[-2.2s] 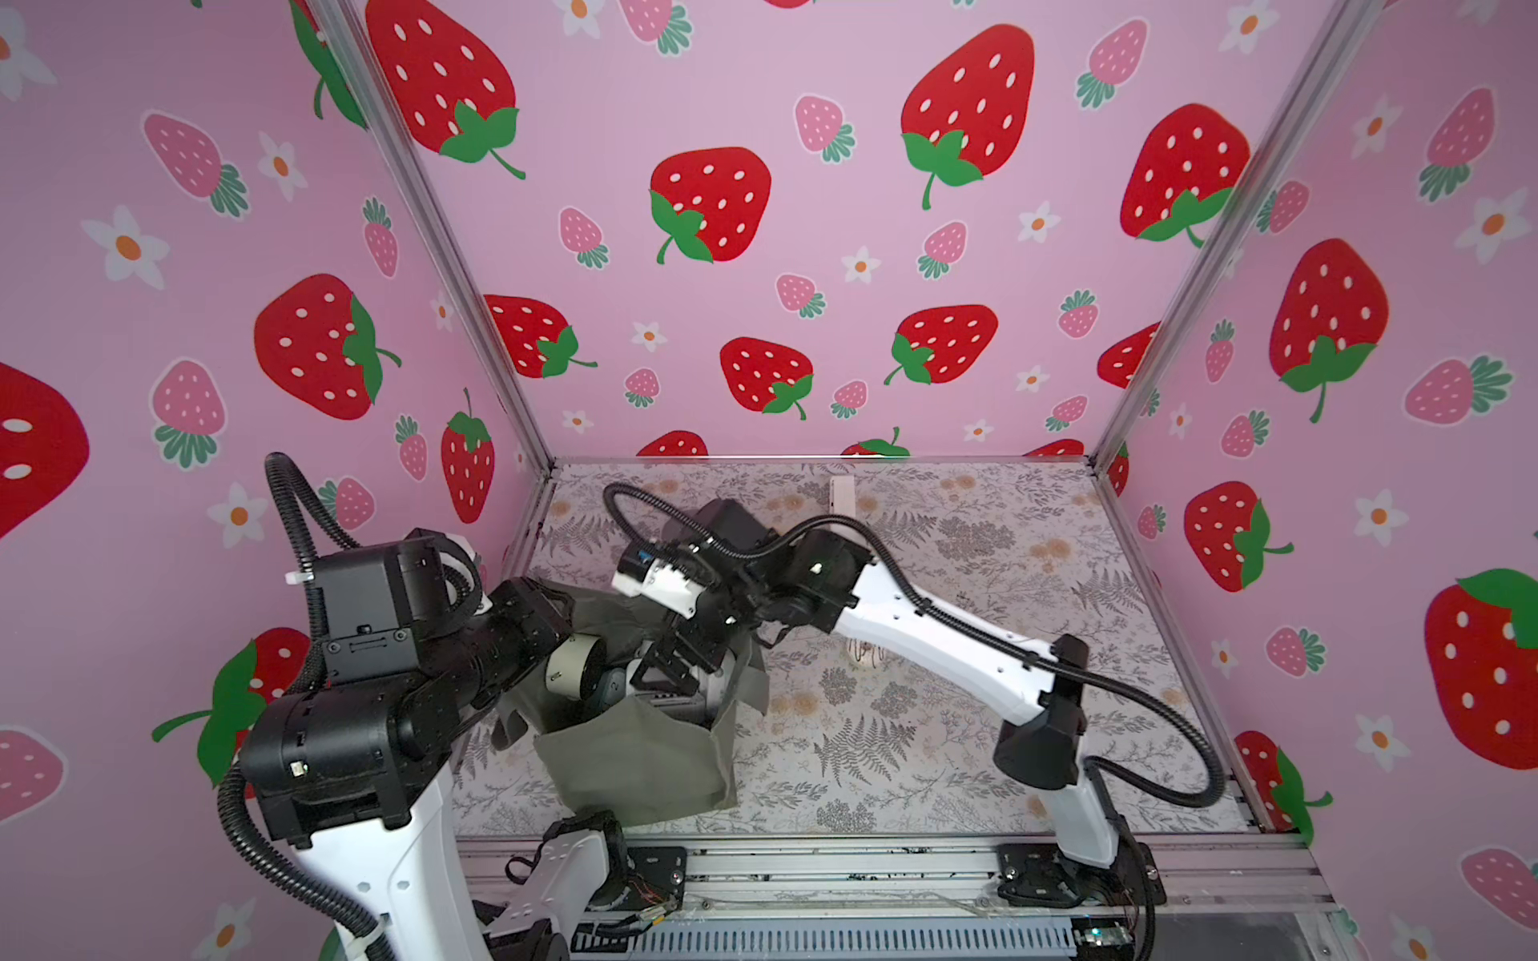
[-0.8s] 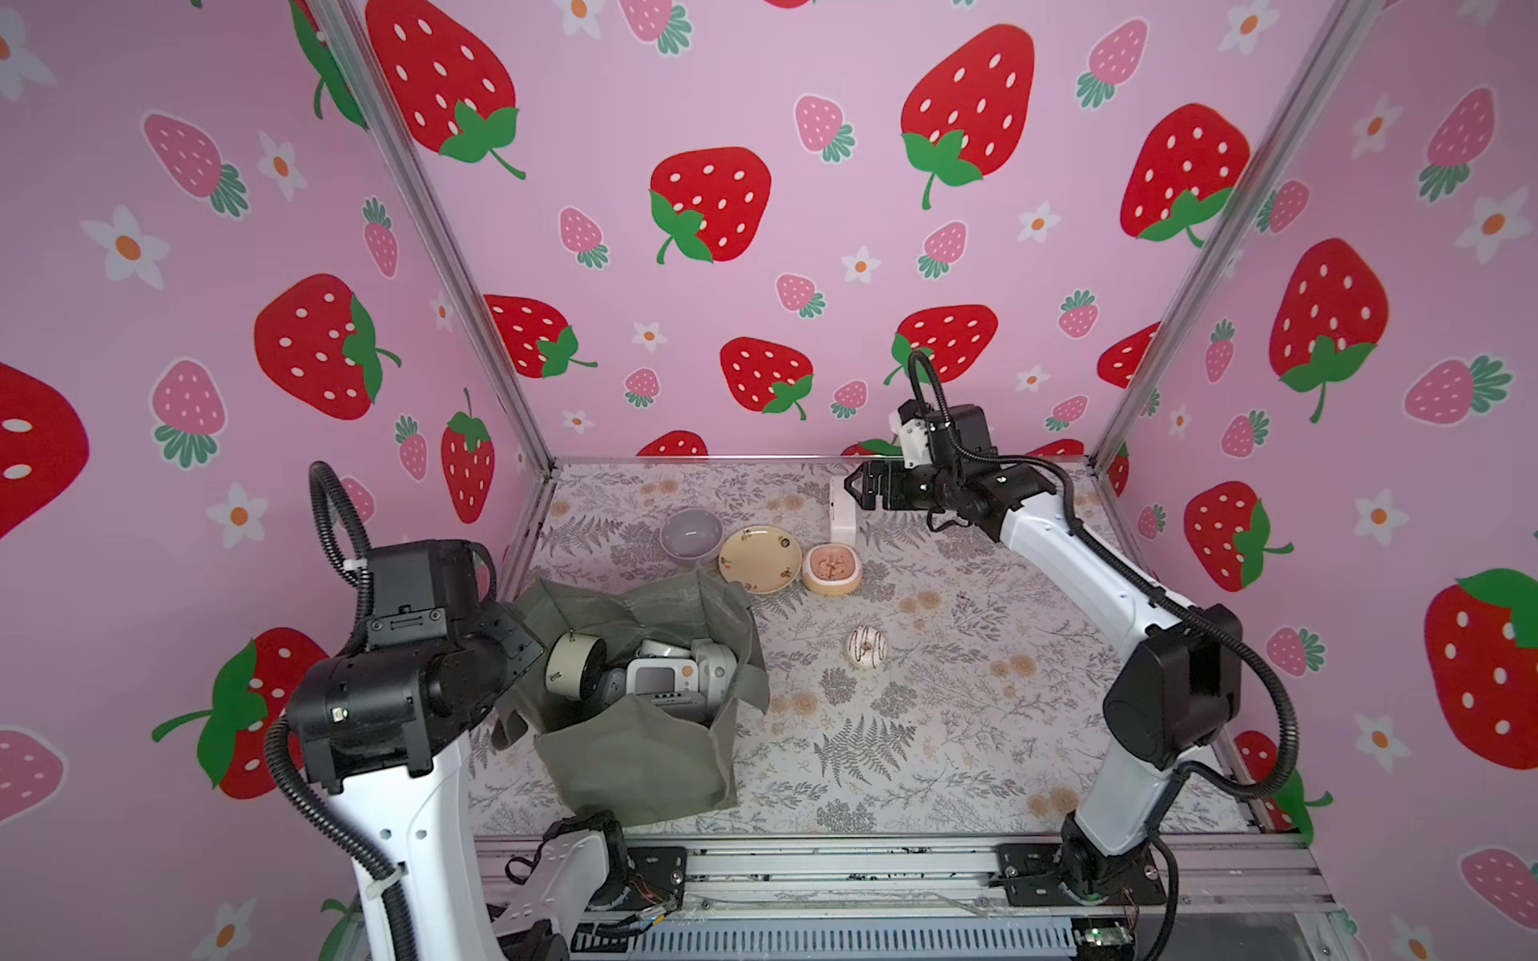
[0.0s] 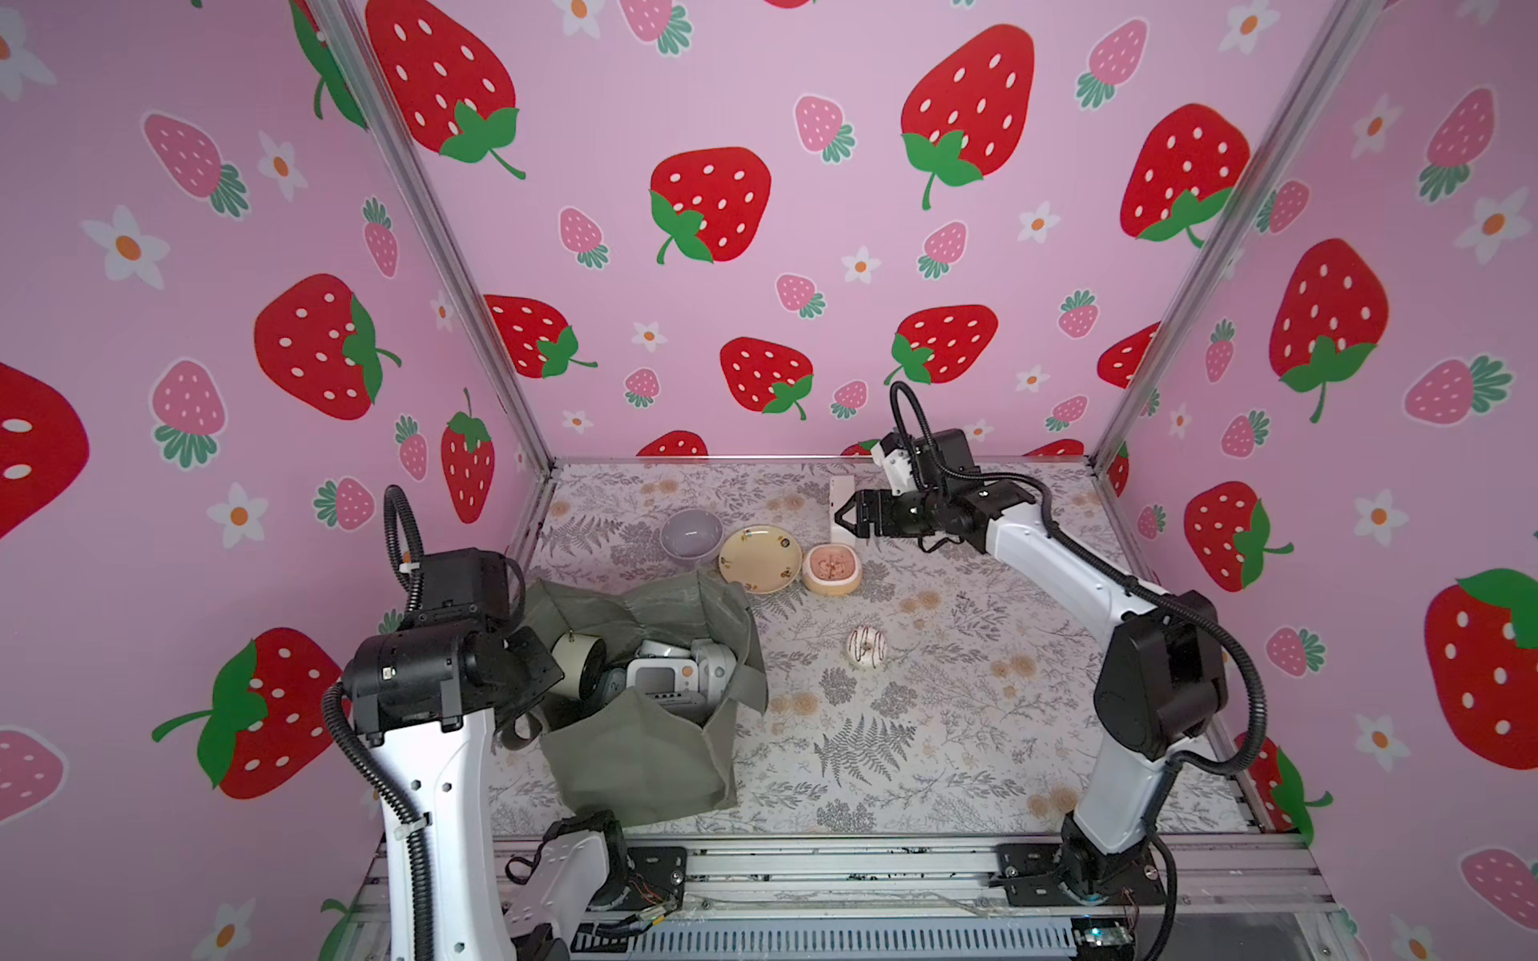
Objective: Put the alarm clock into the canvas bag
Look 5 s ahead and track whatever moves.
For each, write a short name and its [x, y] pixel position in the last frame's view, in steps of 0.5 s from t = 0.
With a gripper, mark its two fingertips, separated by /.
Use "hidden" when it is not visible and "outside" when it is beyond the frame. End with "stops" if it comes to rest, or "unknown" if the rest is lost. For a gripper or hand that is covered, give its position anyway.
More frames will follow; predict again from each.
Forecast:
olive green canvas bag: [639, 694] [642, 692] [646, 678] [650, 664] [674, 576] [795, 482] [947, 480] [1025, 520] [1014, 543] stops
robot's left gripper: [523, 688]/[526, 686] [523, 676]/[526, 675] [529, 668]/[531, 666] [529, 649]/[531, 648] [525, 552]/[528, 550] [678, 435]/[680, 434] [873, 433]/[875, 432] [965, 488]/[967, 487] [941, 477]/[968, 471] [759, 442]/[796, 427] [662, 554]/[691, 534]
robot's right gripper: [836, 518]/[873, 518] [788, 571]/[806, 548] [732, 613]/[754, 596] [737, 609]/[738, 608] [782, 512]/[782, 512] [889, 390]/[890, 390] [1093, 391]/[1094, 392] [1094, 465]/[1096, 466] [1081, 423]/[1125, 449] [989, 383]/[1041, 386] [778, 491]/[823, 481]

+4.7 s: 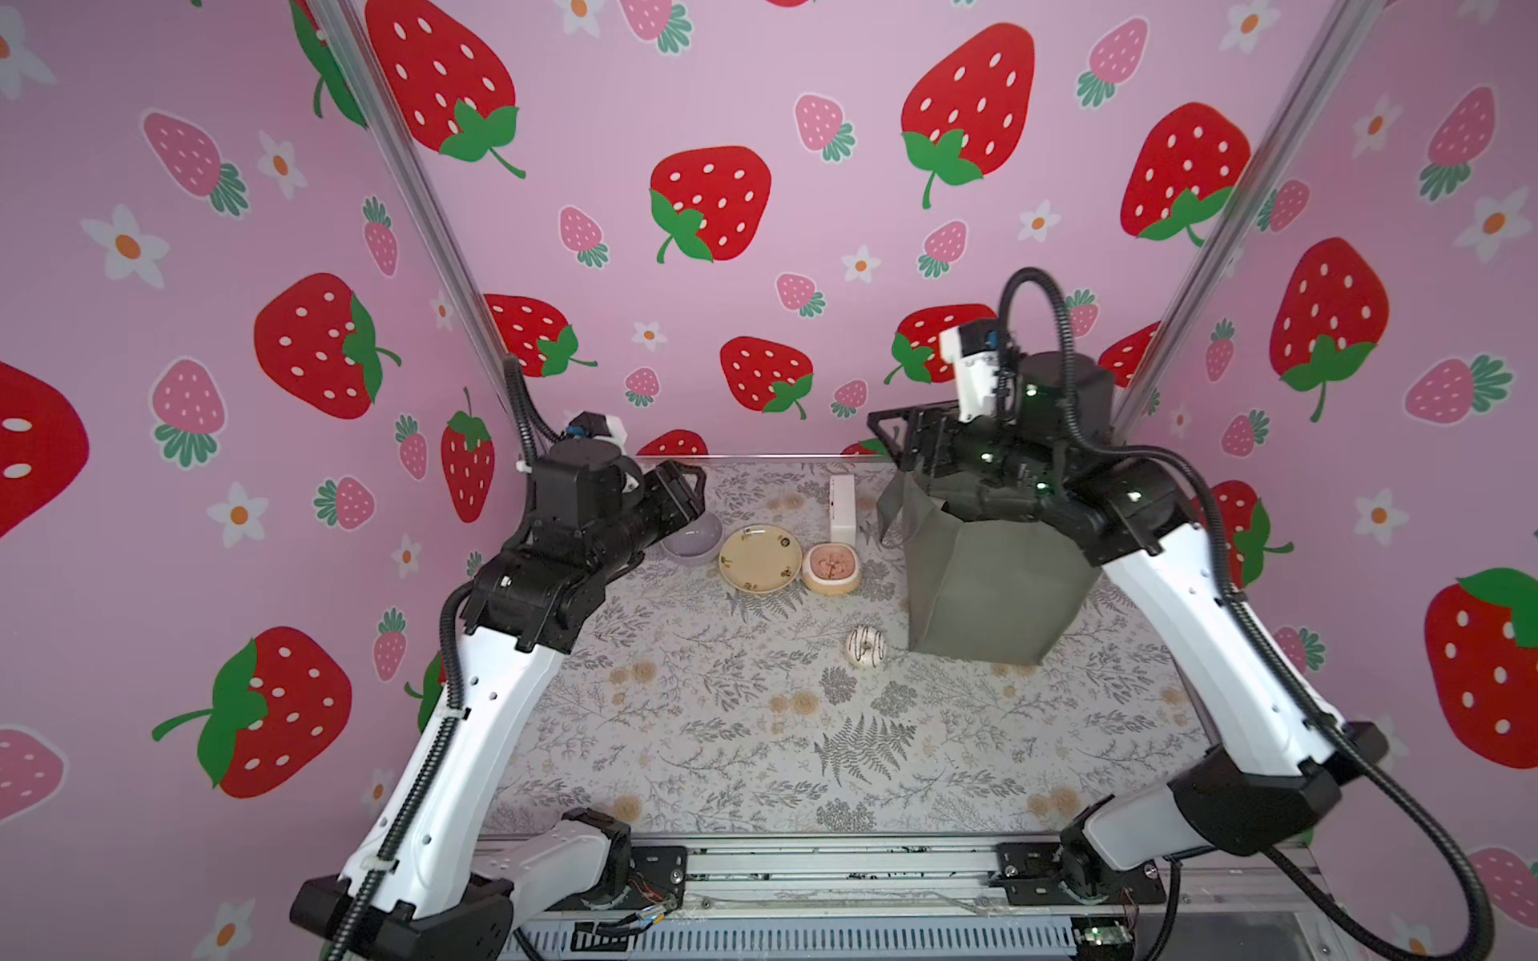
white rectangular digital clock: [843, 507] [843, 507] hidden hidden hidden hidden [704, 459] [695, 472] [685, 491] [673, 481] [658, 454]
robot's left gripper: [671, 491]/[703, 472] [661, 561]/[691, 542] [666, 573]/[693, 552] [668, 575]/[693, 553] [666, 577]/[690, 555] [647, 572]/[667, 545] [652, 506]/[653, 467] [650, 477]/[642, 433] [657, 512]/[656, 468] [660, 510]/[658, 478] [634, 467]/[631, 440]
robot's right gripper: [871, 419]/[915, 413] [776, 501]/[823, 490] [810, 511]/[853, 506] [820, 510]/[858, 508] [831, 521]/[859, 520] [809, 511]/[832, 504] [726, 499]/[747, 471] [722, 507]/[736, 477] [712, 519]/[721, 488] [701, 535]/[712, 489] [719, 508]/[771, 439]

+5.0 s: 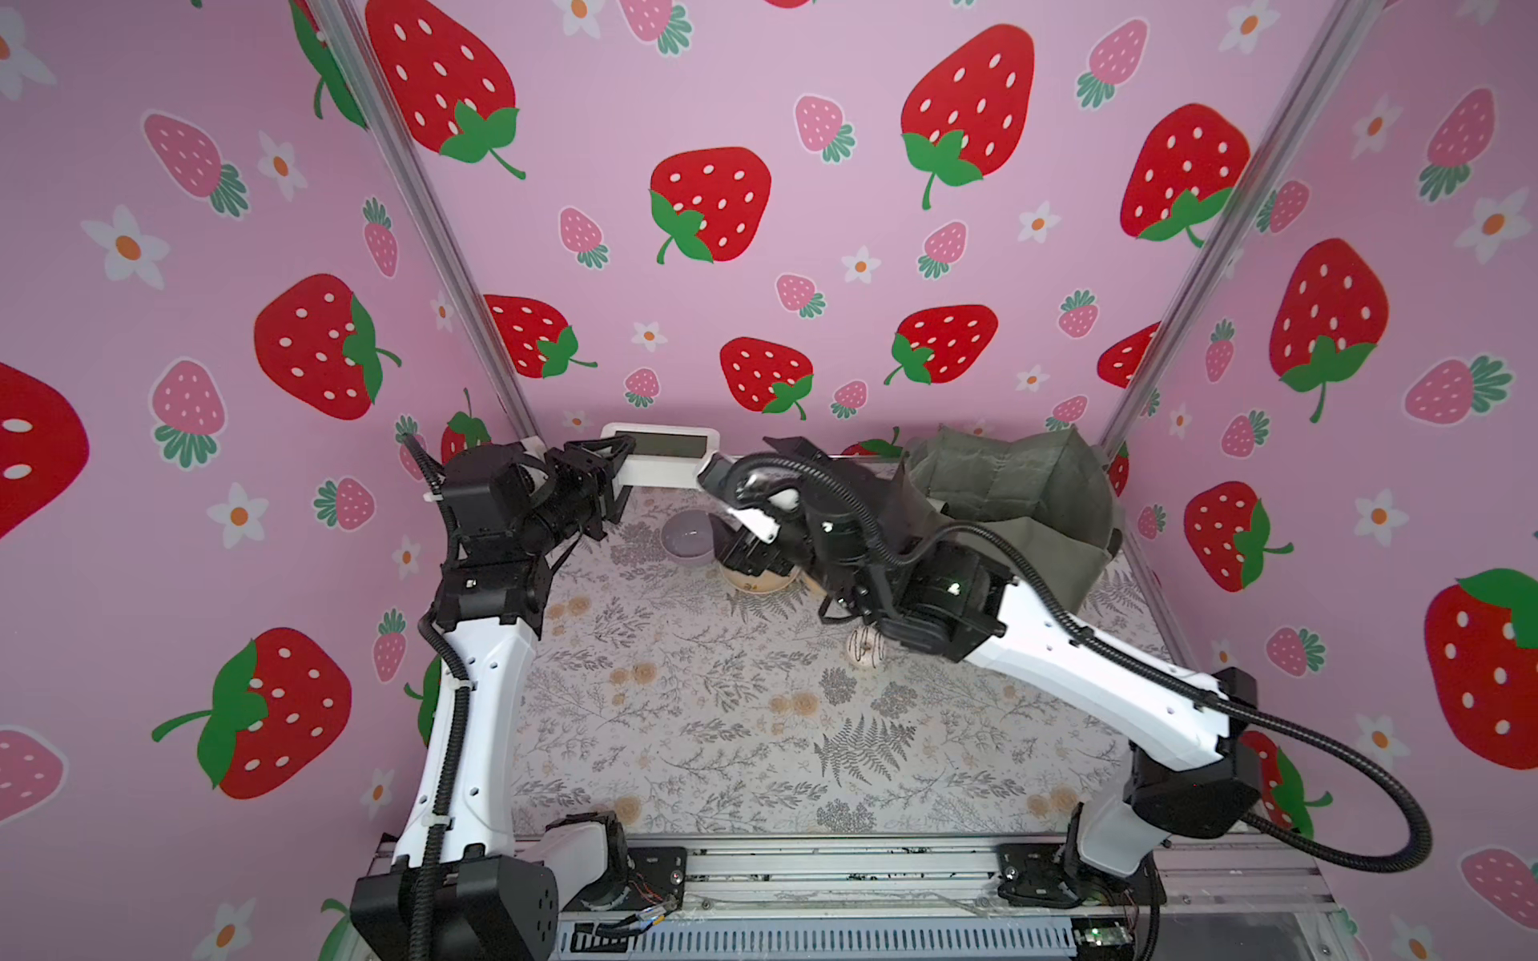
white rectangular digital clock: [658, 454] [708, 454] [739, 459] [752, 464] [756, 464] [801, 453] [962, 437] [1029, 462] [1037, 484] [1028, 485] [995, 512]
robot's left gripper: [634, 467]/[631, 440] [662, 460]/[661, 437] [711, 462]/[711, 440] [724, 471]/[724, 448] [721, 474]/[721, 446] [679, 471]/[678, 434] [683, 496]/[686, 461] [692, 513]/[699, 478] [696, 519]/[704, 483] [699, 528]/[709, 490] [704, 542]/[721, 506]
robot's right gripper: [719, 508]/[771, 439] [805, 458]/[826, 468] [796, 461]/[799, 493] [797, 470]/[798, 499] [801, 472]/[802, 494] [836, 455]/[836, 476] [1027, 422]/[1028, 445] [1059, 489]/[1072, 515] [1044, 491]/[1059, 517] [1041, 488]/[1059, 512] [1000, 512]/[1022, 529]

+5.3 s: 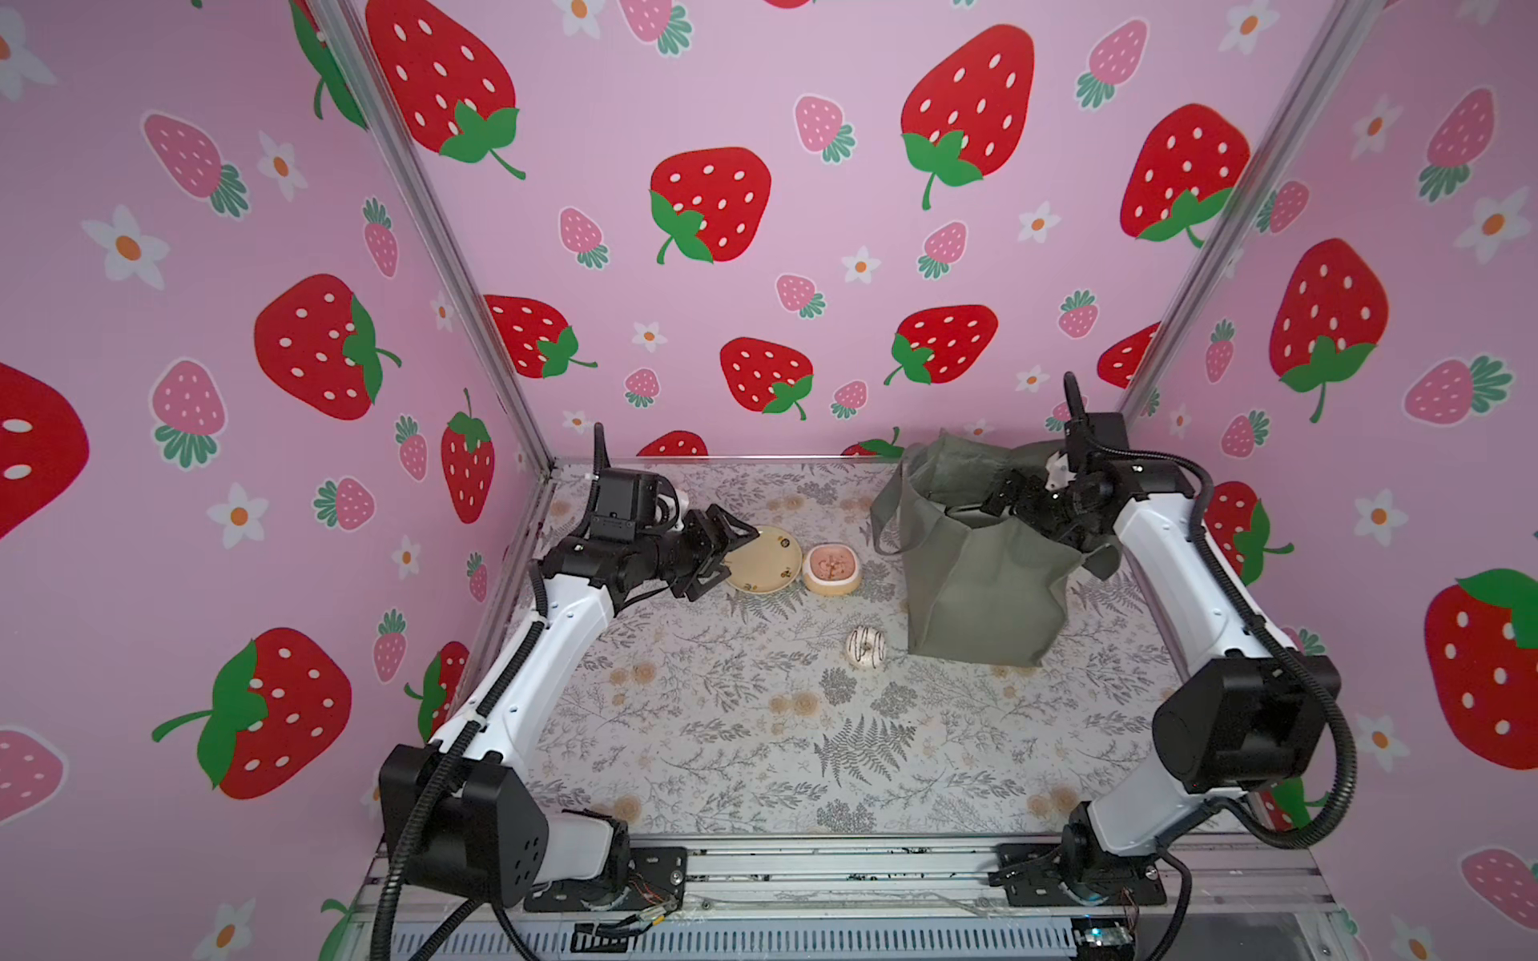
round peach alarm clock: [831, 569] [831, 569] [831, 569] [831, 569] [831, 571] [820, 593] [796, 635] stops
robot's left gripper: [731, 565]/[756, 532] [731, 564]/[758, 528] [733, 590]/[754, 555] [711, 612]/[731, 575] [701, 628]/[721, 590] [702, 641]/[722, 603] [709, 674]/[729, 636] [729, 678]/[745, 648] [761, 667]/[777, 639] [771, 659]/[785, 633] [765, 652]/[775, 633]
robot's right gripper: [984, 508]/[1033, 542] [1037, 412]/[1098, 443] [805, 530]/[860, 509] [802, 560]/[854, 546] [811, 536]/[860, 534] [806, 566]/[854, 569] [770, 611]/[819, 614] [789, 606]/[827, 592] [790, 625]/[816, 614] [795, 638]/[818, 636] [796, 637]/[817, 641]

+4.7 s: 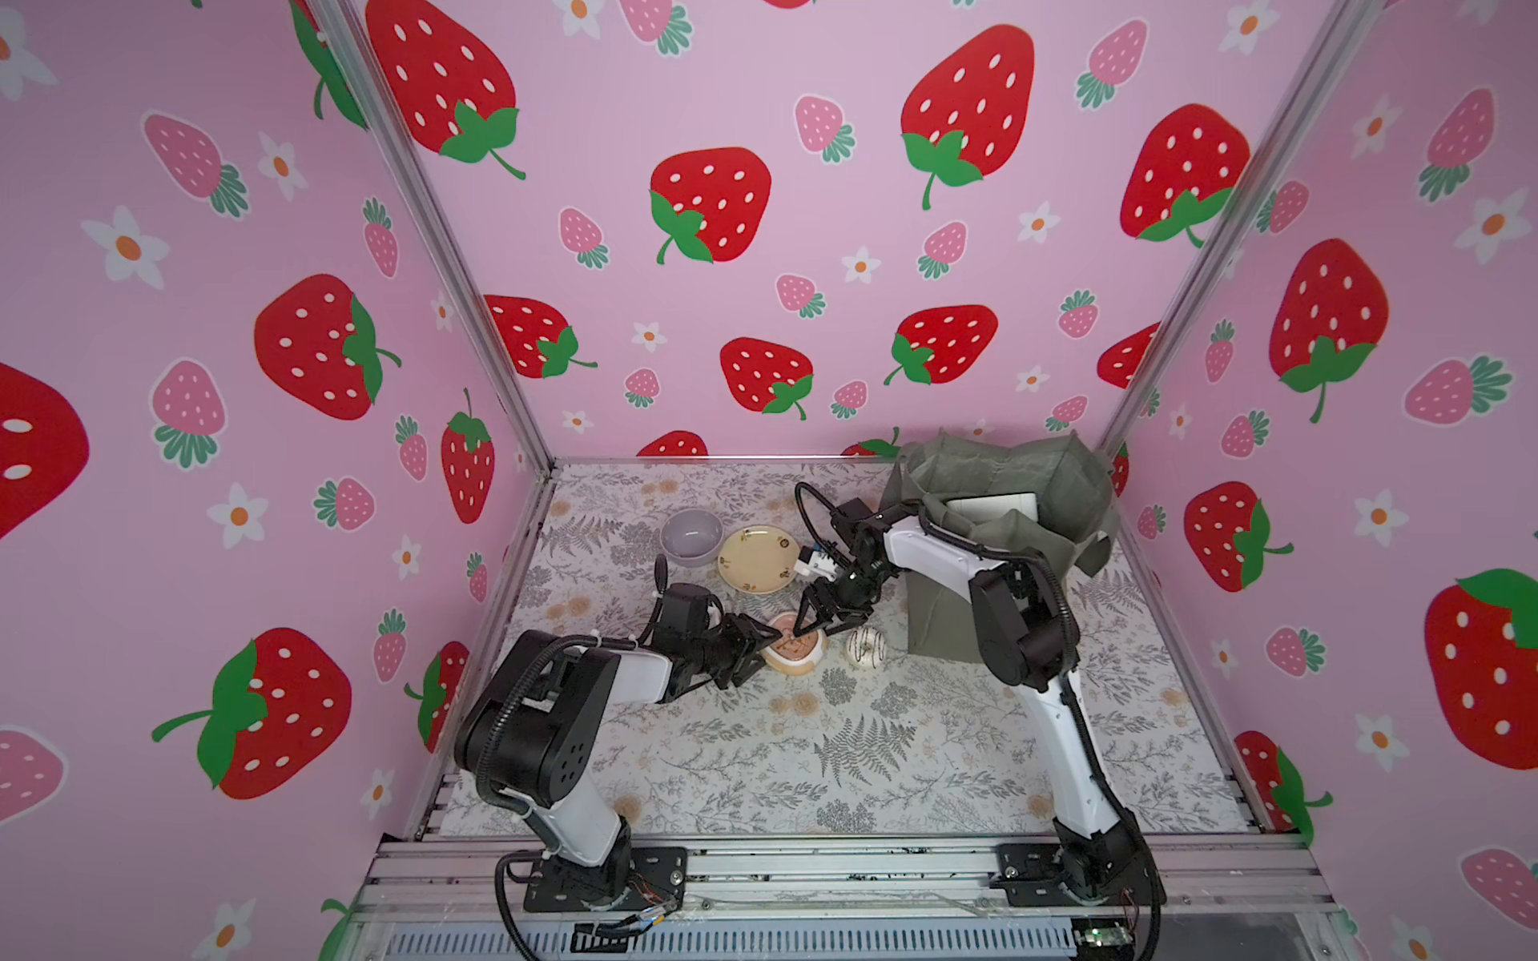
round peach alarm clock: [793, 641] [793, 639] [822, 663] [834, 694] [846, 678] [834, 680] [835, 685] [834, 682] stops
robot's right gripper: [793, 636]/[816, 637] [796, 639]/[819, 643] [773, 616]/[790, 623] [763, 577]/[789, 577] [826, 650]/[865, 638] [845, 689]/[877, 682] [837, 697]/[874, 691] [838, 680]/[870, 675] [852, 667]/[876, 661] [851, 680]/[866, 675] [851, 673]/[861, 670]

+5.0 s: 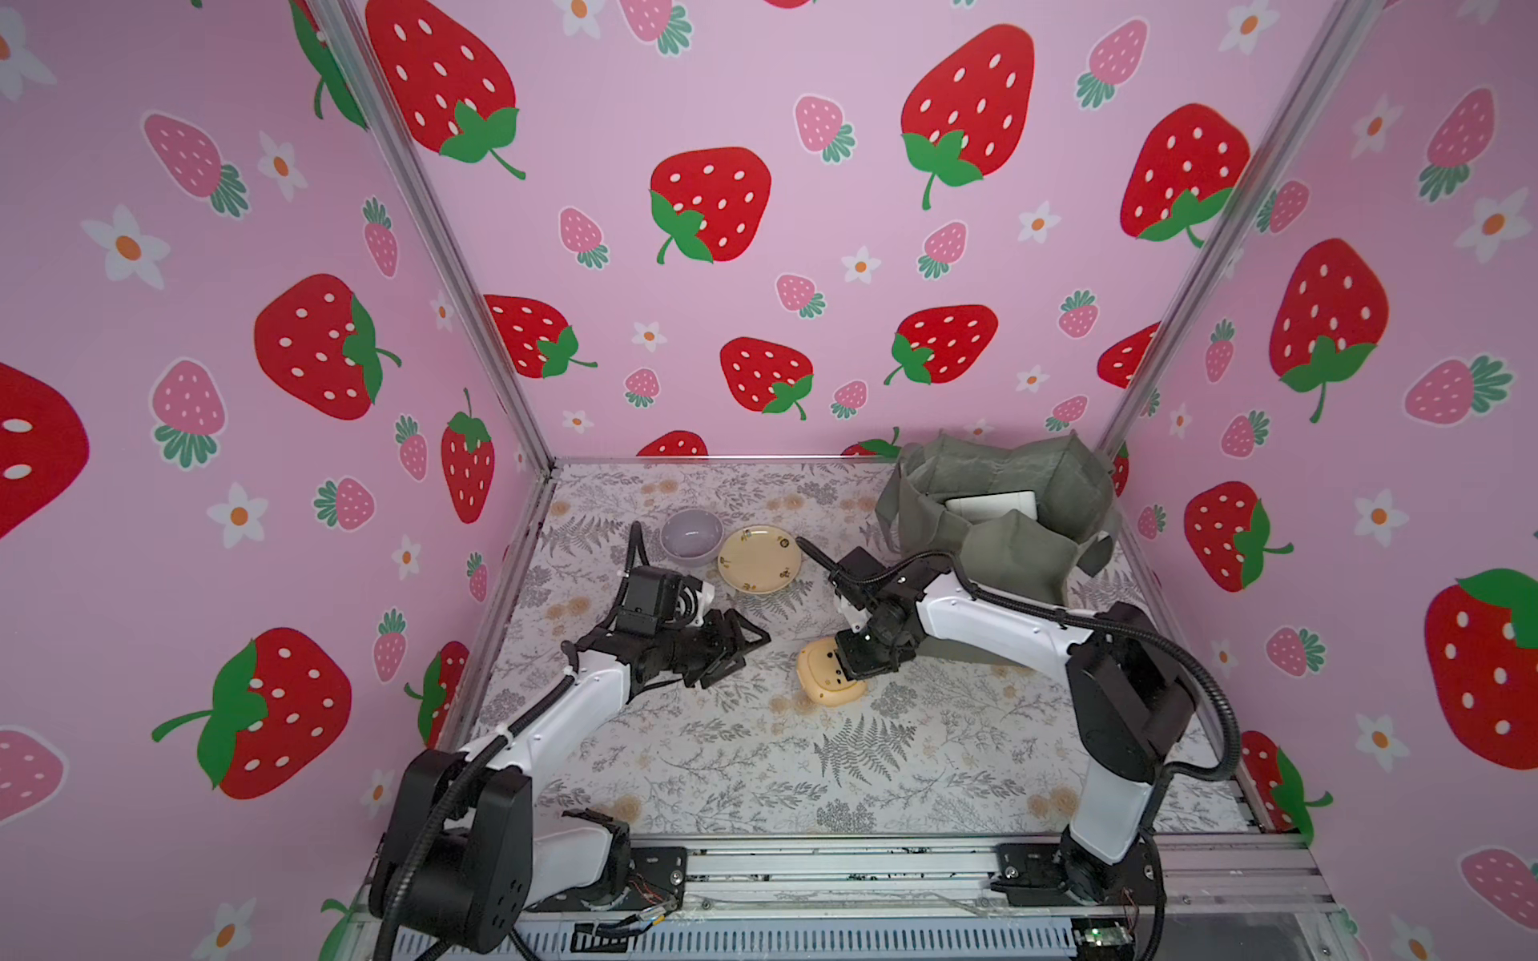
round peach alarm clock: [831, 670] [774, 541] [764, 536] [795, 530] [825, 525] [856, 519] [870, 521] [980, 454] [995, 500] hidden hidden
robot's left gripper: [747, 659]/[768, 638] [739, 543]/[763, 527] [747, 545]/[765, 533] [750, 525]/[767, 525] [811, 499]/[827, 527] [839, 496]/[845, 526] [859, 491]/[863, 529] [782, 492]/[824, 561] [702, 524]/[769, 567] [575, 571]/[646, 560] [528, 617]/[590, 591]
robot's right gripper: [851, 673]/[861, 670] [796, 549]/[807, 550] [780, 548]/[790, 550] [797, 524]/[850, 537] [893, 455]/[898, 518] [881, 504]/[885, 561] [881, 499]/[879, 533] [979, 450]/[983, 473] [994, 485]/[1007, 513] [1018, 447]/[1055, 489] [1153, 537]/[1209, 583]

